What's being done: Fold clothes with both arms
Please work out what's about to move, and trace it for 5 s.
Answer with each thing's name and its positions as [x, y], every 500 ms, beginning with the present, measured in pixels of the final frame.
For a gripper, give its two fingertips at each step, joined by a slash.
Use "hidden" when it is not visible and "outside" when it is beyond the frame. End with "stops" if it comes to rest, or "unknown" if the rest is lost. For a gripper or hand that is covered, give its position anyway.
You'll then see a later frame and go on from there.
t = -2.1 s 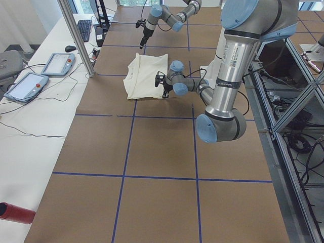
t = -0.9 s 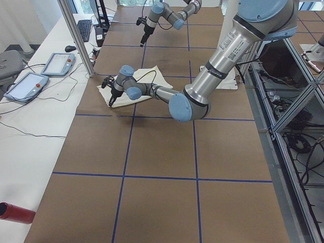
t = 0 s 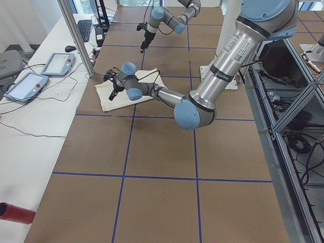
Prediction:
cream cloth garment: [130, 90] [130, 90] [130, 90] [130, 90] [130, 90] [132, 89] [134, 87] [136, 85] [142, 82] [148, 78] [152, 76]
robot's left gripper: [112, 99]/[118, 91] [125, 93]/[131, 83] [128, 92]/[134, 81] [129, 93]/[134, 83] [129, 94]/[134, 83] [129, 94]/[134, 84] [130, 96]/[135, 85] [130, 95]/[135, 84] [130, 95]/[135, 84] [130, 95]/[135, 84] [134, 97]/[138, 86]
robot's right gripper: [141, 54]/[146, 50] [138, 66]/[142, 62] [141, 71]/[144, 68] [144, 73]/[146, 70] [145, 73]/[147, 71] [146, 73]/[147, 71] [147, 71]/[147, 71] [156, 65]/[156, 65] [168, 60]/[168, 60] [170, 60]/[171, 57] [173, 61]/[172, 54]

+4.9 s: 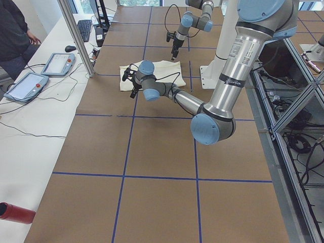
robot's left gripper: [132, 96]/[137, 86] [140, 95]/[145, 85] [143, 96]/[147, 86] stops
robot's right gripper: [172, 61]/[172, 55] [175, 62]/[173, 55] [177, 63]/[174, 57] [176, 63]/[171, 56] [179, 65]/[173, 58] [182, 67]/[175, 60] [181, 66]/[174, 60] [180, 65]/[175, 61] [176, 62]/[175, 62] [175, 61]/[175, 60] [179, 61]/[178, 58]

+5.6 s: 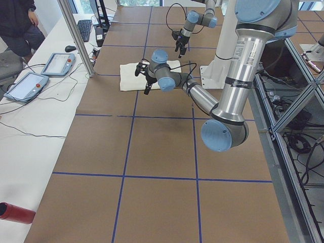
robot's left gripper: [145, 94]/[150, 83] [162, 84]/[162, 72] [174, 80]/[172, 72] [182, 84]/[179, 78] [184, 86]/[180, 79] [184, 88]/[180, 81] [183, 87]/[180, 81] [183, 87]/[180, 81] [182, 84]/[182, 83] stops
robot's right gripper: [179, 59]/[176, 53] [174, 52]/[174, 50] [169, 48]/[171, 47] [167, 48]/[169, 47] [167, 48]/[169, 47] [167, 48]/[169, 47] [167, 48]/[169, 47] [167, 48]/[169, 47] [166, 50]/[169, 49] [166, 55]/[170, 54] [172, 60]/[177, 58]

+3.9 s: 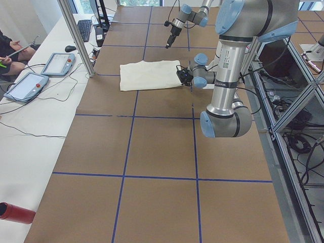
cream cloth garment: [151, 75] [151, 75] [151, 75] [151, 75] [151, 75] [151, 75] [151, 75] [151, 75] [151, 74] [159, 75] [167, 75]
robot's left gripper: [182, 85]/[181, 83] [182, 82]/[182, 82] [181, 82]/[181, 82] [180, 82]/[180, 81] [180, 81]/[180, 81] [181, 81]/[181, 81] [181, 81]/[181, 81] [181, 81]/[181, 81] [181, 77]/[181, 76] [189, 61]/[189, 61] [187, 63]/[187, 63]
robot's right gripper: [166, 49]/[169, 48] [165, 54]/[169, 52] [170, 59]/[175, 57] [174, 62]/[180, 59] [174, 64]/[180, 61] [175, 65]/[180, 63] [175, 66]/[179, 64] [176, 66]/[177, 65] [176, 62]/[176, 62] [184, 49]/[184, 49] [183, 49]/[184, 49]

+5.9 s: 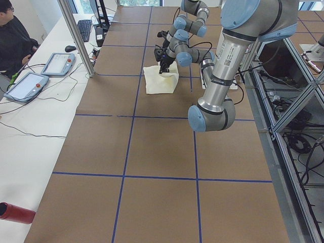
robot's left gripper: [160, 73]/[160, 73] [151, 78]/[151, 78] [147, 83]/[147, 83] [148, 84]/[148, 78] [149, 83]/[151, 73] [150, 83]/[151, 73] [150, 83]/[152, 74] [155, 86]/[157, 75] [163, 87]/[164, 78] [164, 84]/[165, 83] [166, 89]/[166, 88]
robot's right gripper: [160, 60]/[160, 60] [154, 63]/[154, 63] [151, 66]/[151, 66] [149, 67]/[153, 65] [155, 71]/[159, 65] [151, 71]/[155, 65] [139, 66]/[144, 59] [135, 59]/[139, 53] stops

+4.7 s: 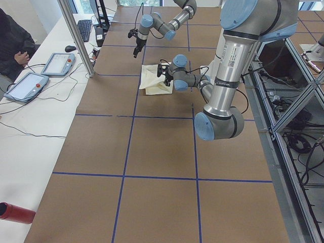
robot's left gripper: [165, 86]/[165, 86] [169, 89]/[169, 89] [172, 91]/[172, 91] [175, 91]/[175, 83] [177, 90]/[177, 79] [177, 84]/[176, 75] [177, 89]/[176, 78] [177, 93]/[176, 82] [178, 91]/[177, 80] [175, 85]/[176, 75] [152, 96]/[159, 88]
robot's right gripper: [135, 58]/[140, 52] [136, 58]/[140, 52] [136, 58]/[140, 52] [136, 57]/[141, 51] [137, 57]/[141, 51] [137, 57]/[141, 51] [137, 57]/[141, 51] [137, 57]/[142, 51] [138, 56]/[142, 51] [142, 45]/[144, 39] [145, 20]/[143, 14]

